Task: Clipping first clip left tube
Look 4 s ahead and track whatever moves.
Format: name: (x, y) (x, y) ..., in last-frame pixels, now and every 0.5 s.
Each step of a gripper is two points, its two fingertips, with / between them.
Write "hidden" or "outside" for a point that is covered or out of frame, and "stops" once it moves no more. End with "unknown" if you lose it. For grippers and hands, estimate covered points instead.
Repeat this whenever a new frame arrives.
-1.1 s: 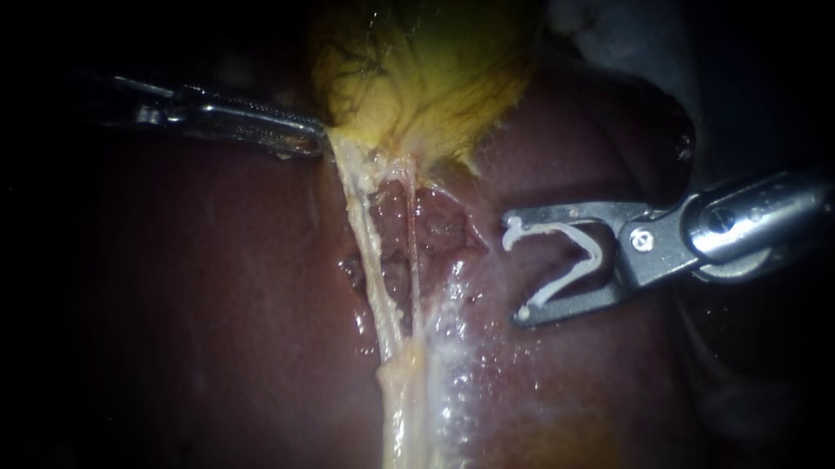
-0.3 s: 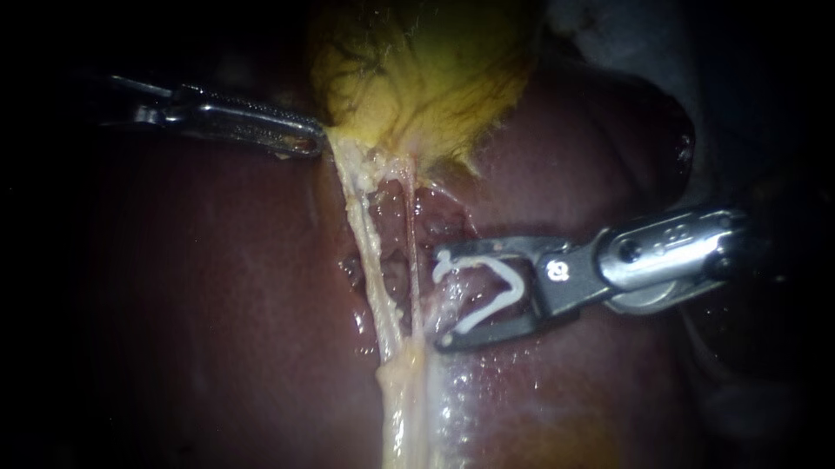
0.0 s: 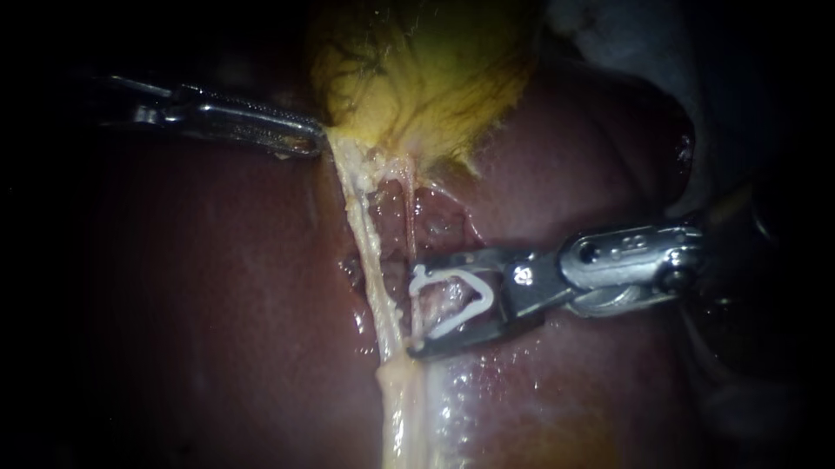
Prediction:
white surgical clip: (451, 297) (436, 294) (431, 289) (415, 304) (386, 320) (370, 335) stops
right gripper: (414, 264)/(410, 353) (401, 268)/(397, 343) (398, 264)/(391, 331) (383, 284)/(376, 347) (353, 304)/(351, 364) (332, 318)/(332, 379) (324, 326)/(336, 388) (322, 331)/(343, 391) (326, 332)/(351, 388)

